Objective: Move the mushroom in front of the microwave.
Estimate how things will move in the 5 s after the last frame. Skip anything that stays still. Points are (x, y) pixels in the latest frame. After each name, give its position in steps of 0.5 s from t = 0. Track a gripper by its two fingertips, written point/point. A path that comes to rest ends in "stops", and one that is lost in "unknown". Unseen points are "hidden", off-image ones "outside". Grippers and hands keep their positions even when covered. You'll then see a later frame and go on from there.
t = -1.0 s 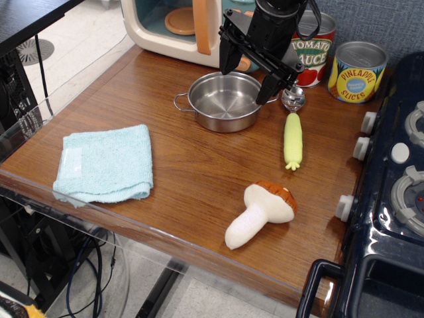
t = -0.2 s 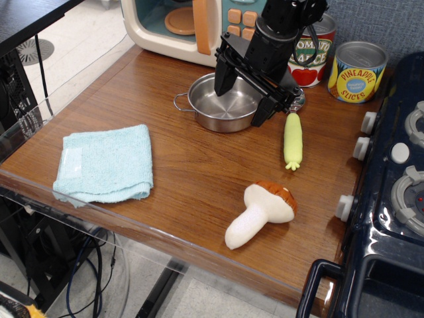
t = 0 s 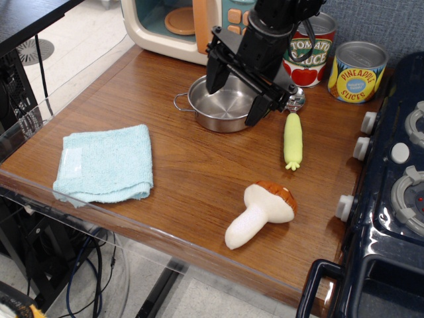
plush mushroom with brown cap: (261, 212) (261, 212) (261, 212) (256, 209) (222, 185) (162, 103) (135, 74) (130, 80) (126, 81) (133, 83) (132, 82)
black robot gripper: (211, 92)/(249, 125) (229, 140)/(272, 176) (249, 193)/(290, 232) (248, 199)/(275, 220) (215, 174)/(240, 192) (150, 95)/(179, 107) (125, 71)/(149, 78) (116, 75)/(144, 83) (107, 76)/(146, 87) (106, 53)/(148, 63) (103, 31)/(148, 40)

